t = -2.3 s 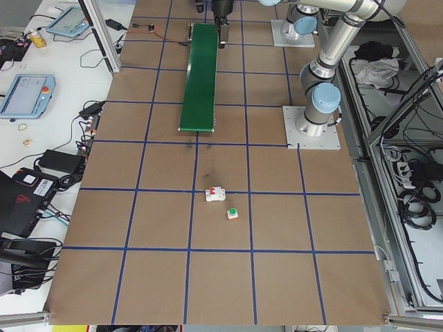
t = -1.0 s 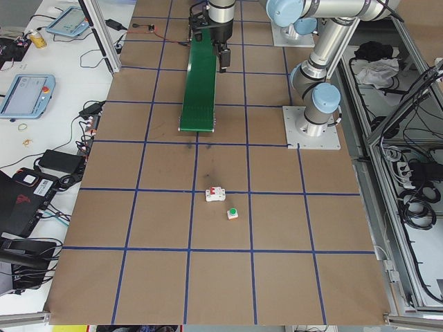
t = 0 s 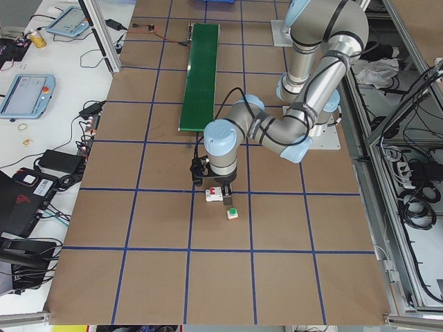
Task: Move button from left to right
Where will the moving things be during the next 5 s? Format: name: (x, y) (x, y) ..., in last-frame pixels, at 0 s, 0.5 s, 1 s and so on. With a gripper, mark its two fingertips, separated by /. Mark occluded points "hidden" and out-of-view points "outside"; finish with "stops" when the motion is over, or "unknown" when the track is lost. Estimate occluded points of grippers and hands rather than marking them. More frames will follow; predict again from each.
white push button with green cap: (233, 214) (233, 214) (233, 214) (233, 214) (233, 214) (233, 214) (233, 214) (233, 214) (233, 214) (236, 210) (241, 191)
left gripper: (228, 205)/(228, 196) (229, 213)/(229, 203) (231, 221)/(231, 211) (232, 229)/(232, 218) (232, 228)/(232, 217) (232, 227)/(232, 216) (232, 226)/(233, 216) (234, 224)/(233, 215) (235, 223)/(234, 214) (237, 218)/(236, 210) (243, 200)/(241, 192)

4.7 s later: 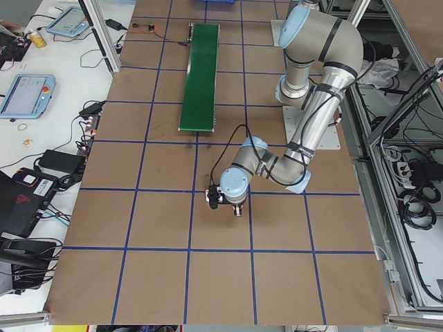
white push button with green cap: (237, 208) (242, 182) (230, 152) (218, 123) (208, 102) (203, 103) (197, 103) (196, 106) (197, 106) (198, 105) hidden
left gripper: (238, 216)/(237, 208) (245, 191)/(242, 184) (233, 158)/(229, 153) (221, 125)/(215, 123) (212, 102)/(204, 102) (207, 103)/(199, 102) (201, 103)/(193, 103) (200, 106)/(192, 105) (203, 107)/(190, 106) (206, 105)/(191, 102) (207, 100)/(194, 95)

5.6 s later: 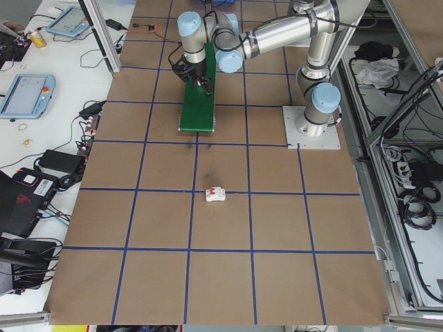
white push button with green cap: hidden hidden (201, 61) (202, 55) (203, 48) hidden hidden hidden hidden hidden hidden
left gripper: (209, 95)/(199, 86) (207, 69)/(202, 62) (205, 43)/(205, 38) (204, 37)/(205, 33) (203, 37)/(204, 32) (203, 42)/(204, 36) (204, 42)/(204, 36) (204, 38)/(204, 32) (205, 36)/(205, 30) stops

